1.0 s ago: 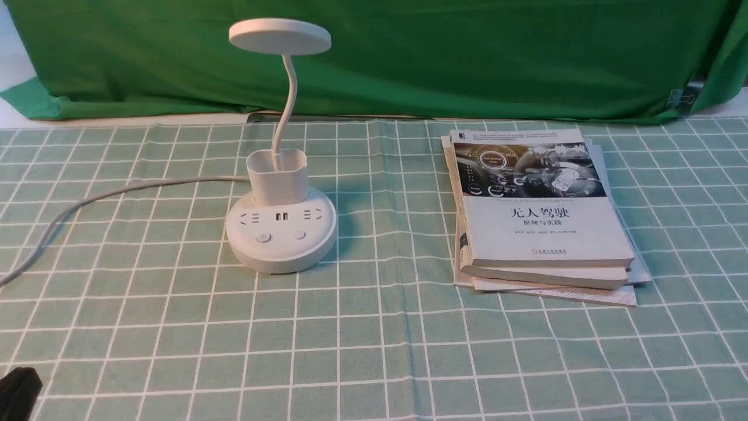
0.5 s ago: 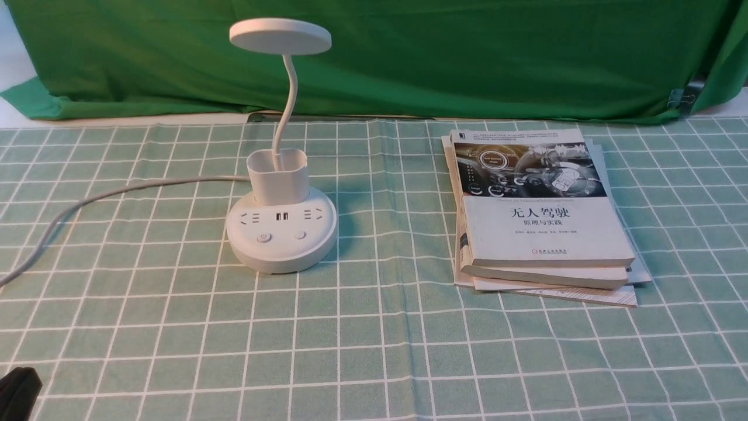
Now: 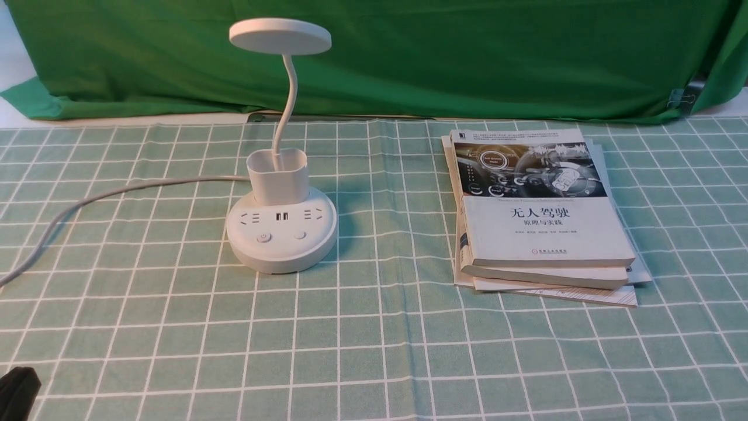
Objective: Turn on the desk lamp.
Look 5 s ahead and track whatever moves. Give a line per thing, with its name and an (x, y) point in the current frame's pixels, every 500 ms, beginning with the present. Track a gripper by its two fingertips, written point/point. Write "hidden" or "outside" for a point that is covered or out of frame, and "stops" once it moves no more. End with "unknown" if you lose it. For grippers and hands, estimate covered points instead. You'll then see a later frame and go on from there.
robot's left gripper: (14, 382)/(14, 382) outside outside outside (244, 290)/(244, 290) (294, 231)/(294, 231) (302, 229)/(302, 229) (305, 239)/(305, 239) (293, 251)/(293, 251) (247, 264)/(247, 264) (150, 252)/(150, 252)

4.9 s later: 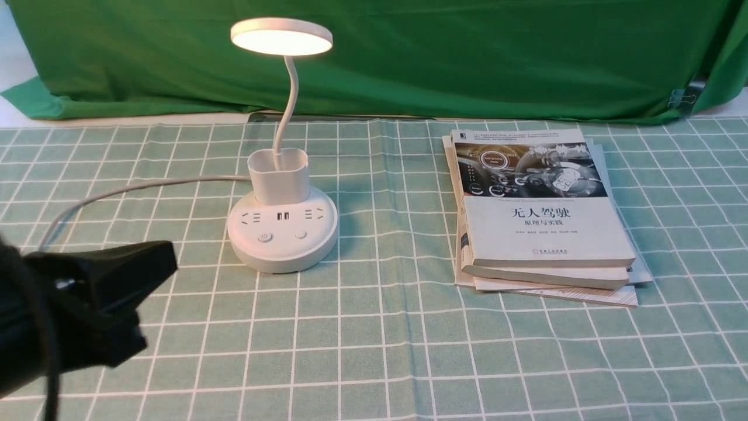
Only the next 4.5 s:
robot's left gripper: (164, 255)/(164, 255) (123, 260)/(123, 260) outside (7, 384)/(7, 384) stops

